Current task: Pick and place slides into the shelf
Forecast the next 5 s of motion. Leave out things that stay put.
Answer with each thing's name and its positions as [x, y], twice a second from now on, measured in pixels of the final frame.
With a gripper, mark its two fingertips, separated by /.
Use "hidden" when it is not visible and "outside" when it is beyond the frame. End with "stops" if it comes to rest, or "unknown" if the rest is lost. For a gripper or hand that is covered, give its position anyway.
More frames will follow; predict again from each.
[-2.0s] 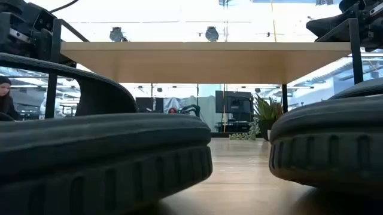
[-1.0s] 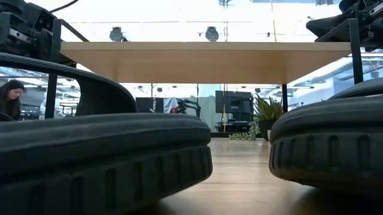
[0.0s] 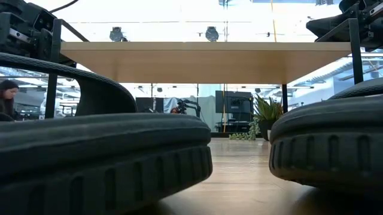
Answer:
left gripper: [90, 55]/[87, 57] [90, 55]/[87, 57] [90, 55]/[87, 57] [93, 41]/[91, 45] [92, 14]/[90, 18] [95, 24]/[95, 28] stops
right gripper: [306, 24]/[308, 27] [306, 24]/[308, 27] [306, 23]/[308, 26] [306, 23]/[308, 26] [308, 8]/[310, 13] [298, 1]/[322, 27] [311, 29]/[335, 26] [342, 41]/[363, 43] [348, 62]/[367, 62] [353, 84]/[372, 80] [361, 99]/[377, 96]

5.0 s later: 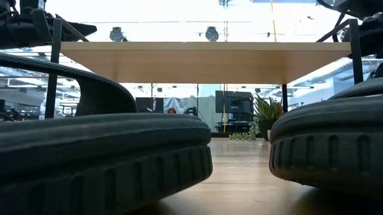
black slide sandal: hidden hidden hidden hidden hidden [370, 74] [362, 27] [330, 4] [290, 7] [269, 17] [265, 23]
right gripper: [361, 99]/[377, 96] [366, 110]/[381, 107] [371, 116]/[382, 115] outside outside outside outside outside outside outside [250, 21]/[257, 21]

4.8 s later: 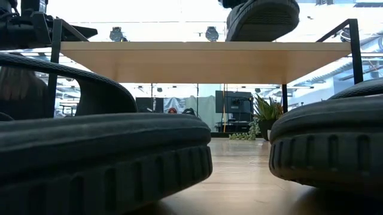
black slide sandal: [263, 20] [269, 27] [274, 28] [275, 25] [272, 27] stops
wooden shelf with black frame: [205, 67] [205, 67] [208, 65] stops
left gripper: [97, 30]/[96, 33] [97, 30]/[96, 33] [97, 30]/[96, 33] [97, 31]/[96, 34] [97, 32]/[96, 36] [97, 32]/[96, 36] [97, 34]/[97, 37] [97, 33]/[96, 36] [94, 24]/[94, 27] [92, 15]/[91, 19] outside
right gripper: [249, 18]/[256, 18] [251, 27]/[258, 27] [253, 32]/[260, 32] [252, 30]/[263, 30] [252, 23]/[265, 23] [264, 8]/[272, 8] [286, 5]/[292, 5] [303, 3]/[308, 3] [307, 4]/[310, 12] [310, 5]/[312, 20] [316, 11]/[314, 26]

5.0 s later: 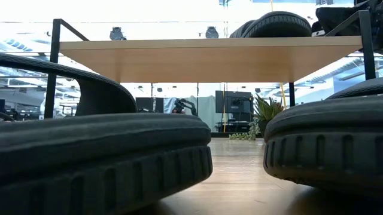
black slide sandal: hidden hidden hidden hidden hidden hidden hidden hidden hidden [16, 58] [23, 1]
left gripper: outside outside [5, 47]/[12, 42] [20, 57]/[36, 55] [19, 73]/[42, 72] [6, 91]/[31, 91] [0, 113]/[22, 113] [0, 125]/[16, 124] [0, 96]/[11, 95] [0, 55]/[5, 55] outside
right gripper: [316, 11]/[314, 26] [320, 7]/[314, 25] [328, 12]/[314, 30] [330, 12]/[314, 31] [331, 13]/[314, 32] [331, 16]/[314, 33] [333, 15]/[314, 33] stops

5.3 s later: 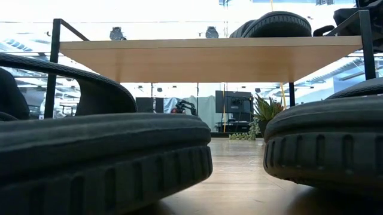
black slide sandal: hidden hidden hidden hidden [159, 17] [170, 19] [168, 21] [164, 20] [159, 19] [154, 17] [164, 18]
left gripper: outside outside outside outside [160, 10]/[168, 10] [168, 19]/[176, 19] [168, 24]/[175, 24] [166, 24]/[173, 24] [163, 23]/[170, 23] [161, 22]/[168, 22] [167, 20]/[174, 20]
right gripper: [334, 13]/[314, 32] [334, 13]/[314, 32] [333, 13]/[314, 32] [333, 13]/[314, 32] [333, 13]/[314, 32] [333, 11]/[314, 31] [333, 10]/[314, 30] [326, 13]/[313, 29] [317, 16]/[311, 28] [308, 20]/[309, 27] [306, 20]/[309, 26]

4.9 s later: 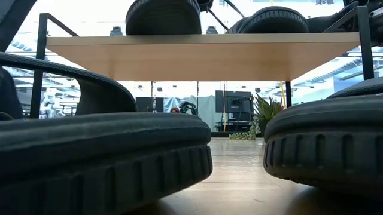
black slide sandal: [163, 17] [168, 20] [168, 19] [168, 19] [177, 21] [180, 22] stops
left gripper: [166, 19]/[174, 19] [168, 23]/[176, 23] [166, 21]/[177, 21] [164, 21]/[180, 21] [163, 15]/[174, 15] [157, 2]/[168, 1] outside [84, 16]/[74, 10] [87, 28]/[84, 30] [87, 28]/[86, 31] [87, 24]/[86, 28]
right gripper: [306, 20]/[309, 26] [305, 19]/[309, 25] [305, 17]/[310, 25] [305, 17]/[310, 25] [305, 16]/[310, 25] [305, 16]/[310, 25] [309, 13]/[312, 27] [309, 13]/[312, 27] [309, 14]/[312, 28] [309, 8]/[311, 24] outside

